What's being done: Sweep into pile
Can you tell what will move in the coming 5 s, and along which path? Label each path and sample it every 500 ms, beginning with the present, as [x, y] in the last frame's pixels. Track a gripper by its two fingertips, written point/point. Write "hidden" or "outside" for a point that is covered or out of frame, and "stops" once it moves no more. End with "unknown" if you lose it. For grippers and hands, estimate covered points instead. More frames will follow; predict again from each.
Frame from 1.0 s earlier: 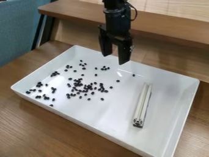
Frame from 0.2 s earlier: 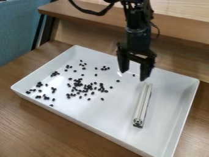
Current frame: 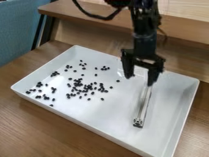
silver aluminum extrusion bar: [143, 105] [143, 105] [145, 105] [139, 99] [118, 93] [98, 92] [80, 92] [79, 85] [79, 77] [74, 77] [70, 77]
black beans: [74, 84] [74, 84] [74, 84] [74, 84] [73, 84] [71, 84] [67, 84] [66, 83] [65, 82] [64, 81] [63, 81]
black robot gripper: [128, 78]/[151, 86] [134, 99]/[158, 105] [138, 106]/[155, 112] [134, 100]/[144, 106] [114, 93]/[123, 98] [95, 91]/[104, 97] [76, 91]/[86, 97] [75, 84]/[84, 90] [75, 77]/[84, 82] [71, 76]/[80, 81] [66, 76]/[76, 81]

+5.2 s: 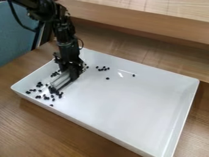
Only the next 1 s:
black robot gripper: [65, 75]/[74, 81] [64, 75]/[77, 82] [65, 71]/[82, 79]

